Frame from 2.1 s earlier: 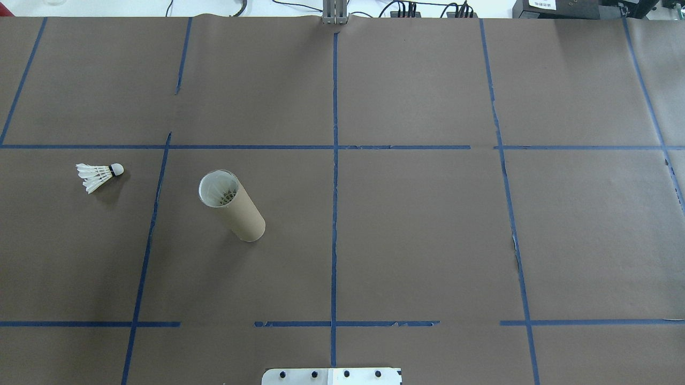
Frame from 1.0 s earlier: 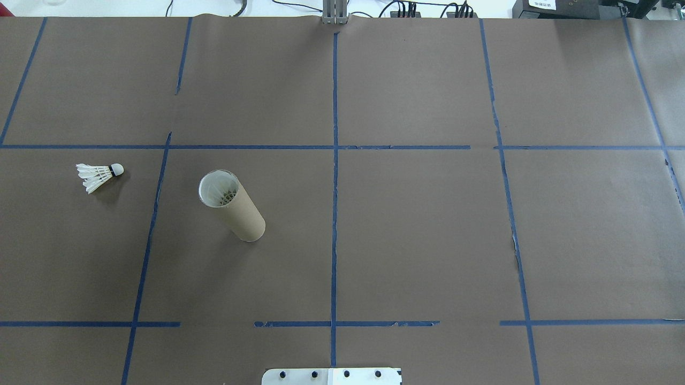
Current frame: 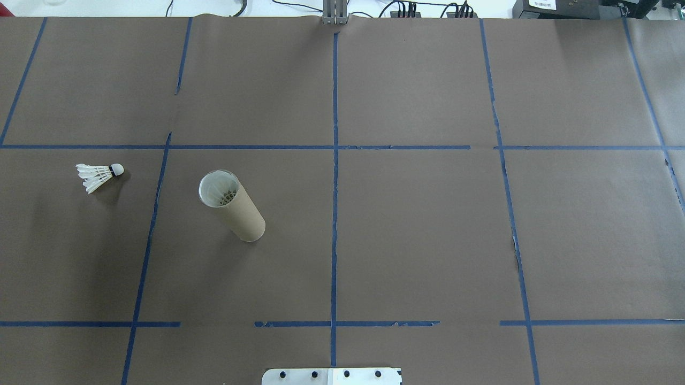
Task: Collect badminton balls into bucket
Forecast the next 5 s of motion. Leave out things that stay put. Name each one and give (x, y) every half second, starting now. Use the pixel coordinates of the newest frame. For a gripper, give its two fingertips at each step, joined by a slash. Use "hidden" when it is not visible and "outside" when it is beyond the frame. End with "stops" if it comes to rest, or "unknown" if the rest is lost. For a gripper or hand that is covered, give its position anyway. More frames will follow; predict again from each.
white feather shuttlecock: (98, 176) (98, 176) (98, 176) (98, 176) (98, 176) (98, 176) (98, 176) (99, 177) (101, 178) (112, 181) (125, 182)
black robot gripper: outside outside (22, 135)/(4, 153) (47, 148)/(26, 168) (75, 159)/(57, 180) (90, 165)/(71, 186) (98, 165)/(80, 181) (100, 168)/(88, 178) (97, 173)/(95, 178) (111, 175)/(109, 178) (128, 173)/(126, 178)

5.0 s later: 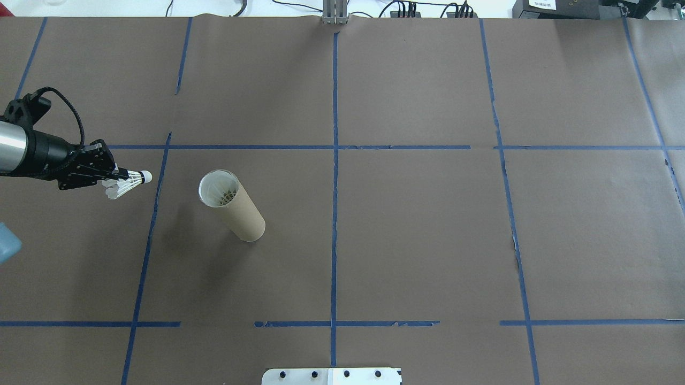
white feather shuttlecock: (125, 182) (132, 174) (137, 156) (159, 156) (197, 160) hidden hidden hidden (218, 188) stops
black robot gripper: (128, 173)/(126, 178) (140, 164)/(136, 167) (151, 144)/(147, 147) (181, 145)/(175, 147) (218, 157)/(212, 159) (225, 166)/(219, 168) (230, 172)/(224, 174) (232, 171)/(216, 173) (226, 142)/(166, 144) (135, 81)/(65, 78) outside

